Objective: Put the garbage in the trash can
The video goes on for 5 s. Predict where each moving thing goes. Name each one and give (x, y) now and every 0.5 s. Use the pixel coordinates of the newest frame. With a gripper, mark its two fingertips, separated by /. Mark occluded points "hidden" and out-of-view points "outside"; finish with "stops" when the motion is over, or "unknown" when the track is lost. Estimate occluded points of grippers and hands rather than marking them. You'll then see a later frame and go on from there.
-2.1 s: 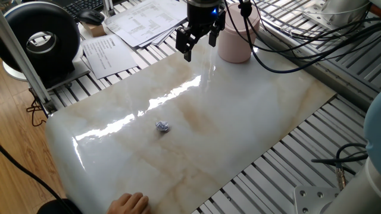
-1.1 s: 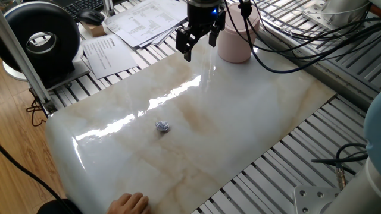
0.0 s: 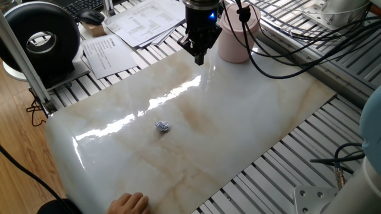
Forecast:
gripper: (199, 63)/(199, 63) (199, 64)/(200, 64) (190, 64)/(196, 61) (178, 75)/(189, 67) (176, 89)/(188, 78) (170, 100)/(184, 88) (163, 109)/(177, 96) (154, 116)/(168, 104) (152, 119)/(166, 108) (154, 124)/(169, 112) (155, 130)/(170, 118)

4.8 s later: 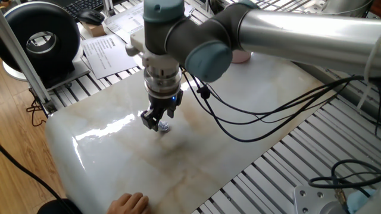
crumpled paper ball: (163, 127) (163, 127) (163, 124) (163, 121) (169, 112) (183, 97) (193, 84) (204, 69) (215, 54) (222, 40) (227, 30)
gripper: (155, 128)/(170, 116) (154, 131)/(167, 120) (160, 125)/(160, 125) (161, 120)/(162, 120) (166, 111)/(166, 111) (182, 95)/(182, 95) (192, 79)/(192, 79) (199, 67)/(199, 67) (212, 52)/(212, 52) (219, 42)/(219, 42) (223, 29)/(223, 29)

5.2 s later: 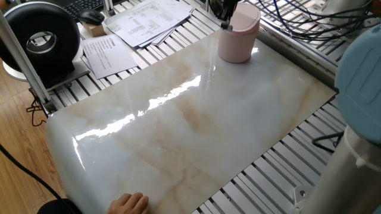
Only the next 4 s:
crumpled paper ball: (228, 27) (229, 20) (232, 21) (236, 23) (236, 27) hidden hidden hidden hidden
gripper: (224, 27)/(224, 27) (225, 21)/(225, 21) (229, 19)/(229, 19) (231, 24)/(231, 24) (231, 32)/(236, 14) (234, 29)/(238, 11) (233, 26)/(237, 8) (219, 26)/(219, 26) (211, 37)/(211, 37)

